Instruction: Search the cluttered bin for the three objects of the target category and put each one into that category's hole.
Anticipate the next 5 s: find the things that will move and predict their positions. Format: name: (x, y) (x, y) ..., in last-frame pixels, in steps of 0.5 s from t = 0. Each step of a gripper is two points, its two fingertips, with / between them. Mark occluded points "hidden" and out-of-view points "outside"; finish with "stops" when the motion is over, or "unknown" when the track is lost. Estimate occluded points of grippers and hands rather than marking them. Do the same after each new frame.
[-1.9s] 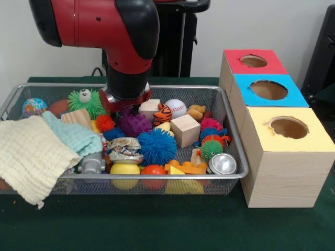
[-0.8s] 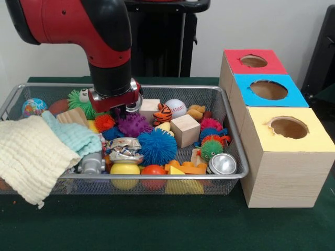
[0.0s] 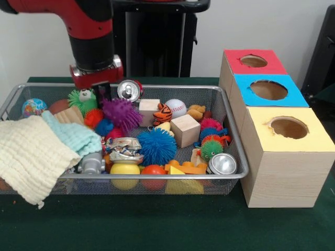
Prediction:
purple spiky rubber toy: (121, 113) (89, 93) (80, 87) (86, 90) (95, 98) (112, 111) stops
multicolored spiky caterpillar toy: (100, 121) (68, 103) (61, 101) (66, 103) (72, 107) (86, 107) stops
red and black soda can: (130, 91) (141, 116) (142, 120) stops
wooden arch block: (69, 118) (60, 119) (59, 119) (59, 118) (59, 118) stops
gripper: (106, 111)/(106, 111) (83, 86)/(83, 86) (70, 74)/(70, 74) (73, 75)/(73, 75) (88, 88)/(88, 88) (121, 102)/(104, 107) (120, 95)/(103, 99) (112, 63)/(91, 66) (130, 65)/(108, 66) (192, 88)/(174, 92) (238, 101)/(222, 105)

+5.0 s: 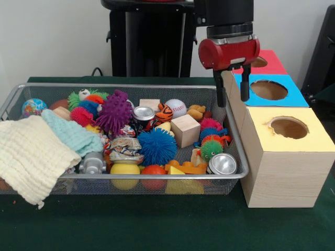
gripper: (241, 102)/(225, 106) (234, 105)/(217, 109) (213, 106)/(195, 109) (210, 108)/(190, 110) (215, 113)/(195, 116) (218, 116)/(198, 119) (215, 116)/(194, 119) (222, 121)/(204, 123) (237, 124)/(222, 126) (227, 125)/(211, 125) (224, 123)/(208, 122)

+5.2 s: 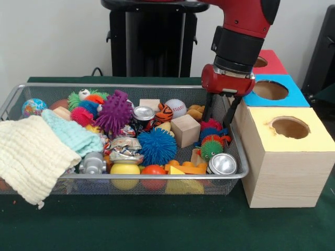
multicolored spiky caterpillar toy: (212, 139) (212, 139) (211, 138) (210, 138) (211, 141) (211, 145) (213, 145) (215, 145) (216, 141) (222, 111) (228, 86)
gripper: (223, 123)/(207, 122) (220, 126)/(204, 125) (212, 135)/(196, 134) (208, 142)/(193, 141) (211, 148)/(196, 148) (213, 154)/(199, 156) (214, 155)/(205, 156) (214, 154)/(214, 154) (215, 146)/(215, 146) (221, 101)/(221, 101) (231, 80)/(231, 80)

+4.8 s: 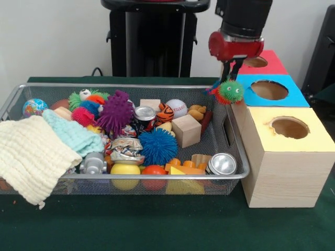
multicolored spiky caterpillar toy: (226, 90) (228, 82) (203, 76) (177, 67) (160, 70) (145, 78) (155, 87) (167, 143) (171, 159) stops
gripper: (225, 92)/(225, 92) (230, 79)/(230, 79) (203, 72)/(203, 72) (178, 59)/(178, 59) (157, 65)/(157, 65) (140, 72)/(140, 72) (157, 73)/(144, 68) (165, 75)/(143, 67) (171, 76)/(149, 69) (194, 96)/(168, 93) (217, 113)/(191, 112)

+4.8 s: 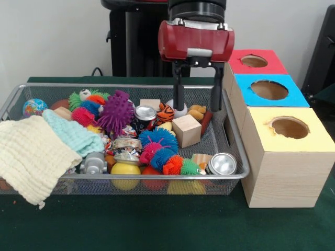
gripper: (208, 110)/(181, 109) (243, 115)/(220, 115) (225, 109)/(204, 108) (165, 100)/(141, 96) (60, 83)/(30, 78) (3, 90)/outside (42, 108)/(15, 109) (66, 122)/(41, 125) (57, 135)/(32, 137) (44, 142)/(19, 144) (67, 133)/(45, 138)

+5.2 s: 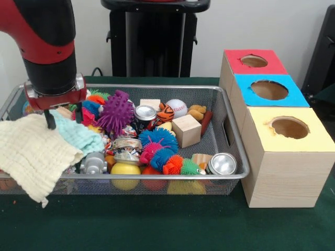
cream cloth: (36, 154) (35, 155) (27, 158) (27, 160) (30, 162) (30, 163) (28, 151) (31, 132) (35, 139) (36, 150) (36, 150)
gripper: (76, 122)/(56, 127) (65, 124)/(45, 128) (35, 127)/(11, 129) (31, 133)/(7, 135) (46, 148)/(24, 151) (46, 152)/(24, 156) (51, 129)/(31, 134) (55, 105)/(36, 112) (60, 125)/(41, 134) (63, 146)/(43, 154) (65, 146)/(45, 155)

